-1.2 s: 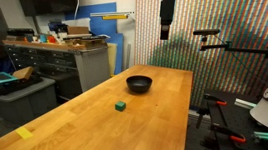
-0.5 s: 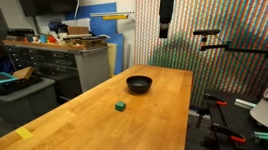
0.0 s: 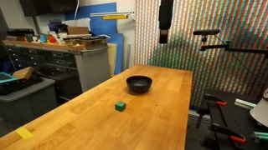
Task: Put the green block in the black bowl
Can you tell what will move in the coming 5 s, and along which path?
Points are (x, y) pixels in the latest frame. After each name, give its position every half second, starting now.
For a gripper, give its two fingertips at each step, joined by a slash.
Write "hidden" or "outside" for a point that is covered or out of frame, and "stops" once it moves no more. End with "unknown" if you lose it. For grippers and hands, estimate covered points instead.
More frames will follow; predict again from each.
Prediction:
gripper: (162, 37)/(163, 43) (156, 47)/(154, 54) (147, 60)/(142, 69) (138, 72)/(131, 82) (132, 82)/(124, 93) (130, 90)/(122, 102) (129, 94)/(120, 106) (128, 98)/(117, 109) (126, 101)/(115, 112) (126, 101)/(116, 111) (121, 104)/(116, 108)

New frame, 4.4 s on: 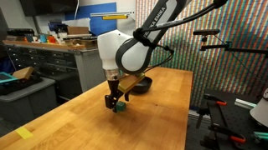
green block: (120, 106) (119, 105) (118, 103) (116, 96) (119, 80) (123, 68) (130, 68) (139, 73) (141, 78) (141, 82) (139, 85)
gripper: (126, 101)/(116, 112) (122, 103)/(116, 109) (119, 102)/(114, 106) (118, 94)/(113, 98) (120, 78)/(116, 81) (124, 66)/(120, 69) (132, 67)/(128, 69) (140, 72)/(136, 75) (142, 77)/(139, 80) (142, 81)/(138, 84) (142, 79)/(135, 83)

